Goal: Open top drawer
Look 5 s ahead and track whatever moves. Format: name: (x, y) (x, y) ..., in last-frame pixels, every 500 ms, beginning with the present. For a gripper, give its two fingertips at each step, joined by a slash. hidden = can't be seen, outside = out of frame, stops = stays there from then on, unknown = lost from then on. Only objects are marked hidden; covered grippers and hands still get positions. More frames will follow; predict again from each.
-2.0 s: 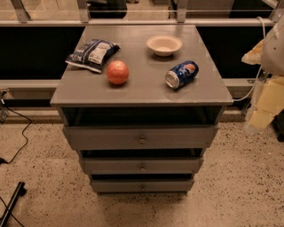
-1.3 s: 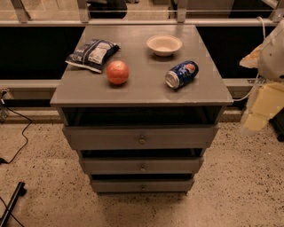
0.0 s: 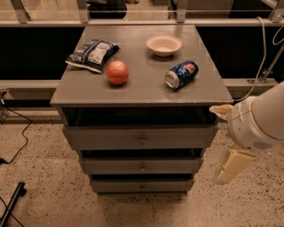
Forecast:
robot gripper: (210, 109)/(217, 183) (201, 119)/(211, 188) (192, 120)/(201, 181) (184, 114)/(191, 170) (181, 115)/(187, 165) (180, 117)/(185, 159) (179, 120)/(182, 153) (179, 123)/(180, 148) (179, 127)/(181, 149) (180, 128)/(181, 149) (180, 125)/(183, 154)

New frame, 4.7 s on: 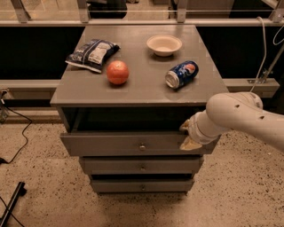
grey top drawer: (141, 129) (141, 129) (141, 129) (141, 129) (141, 129) (141, 133) (141, 135) stops
robot gripper: (180, 129)/(181, 149) (181, 123)/(184, 157) (182, 117)/(186, 166) (182, 121)/(185, 166) (181, 127)/(183, 159) (183, 132)/(185, 161) (185, 134)/(190, 166) (187, 133)/(196, 174) (189, 128)/(201, 178) (183, 131)/(195, 178) (181, 135)/(189, 173)

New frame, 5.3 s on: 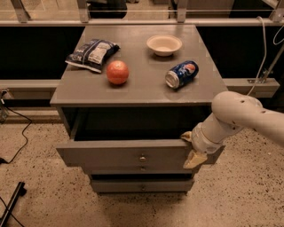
grey top drawer: (141, 137) (142, 145) (141, 148) (141, 149) (141, 149) (141, 149) (141, 149) (141, 149) (141, 149) (141, 151) (141, 157)
robot gripper: (181, 137)/(185, 168) (184, 152)/(188, 168) (188, 157)/(191, 168) (189, 152)/(195, 170) (188, 128)/(204, 172) (187, 117)/(206, 166) (185, 131)/(191, 148) (187, 146)/(189, 149) (186, 152)/(189, 155) (186, 158)/(188, 161) (186, 166)/(188, 169)

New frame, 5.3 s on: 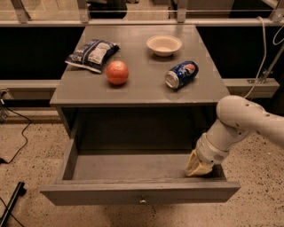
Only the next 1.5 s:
grey top drawer: (141, 161) (141, 165) stops
robot gripper: (186, 172)/(188, 175) (187, 179)/(189, 182) (191, 179)/(193, 182) (194, 176)/(197, 179)

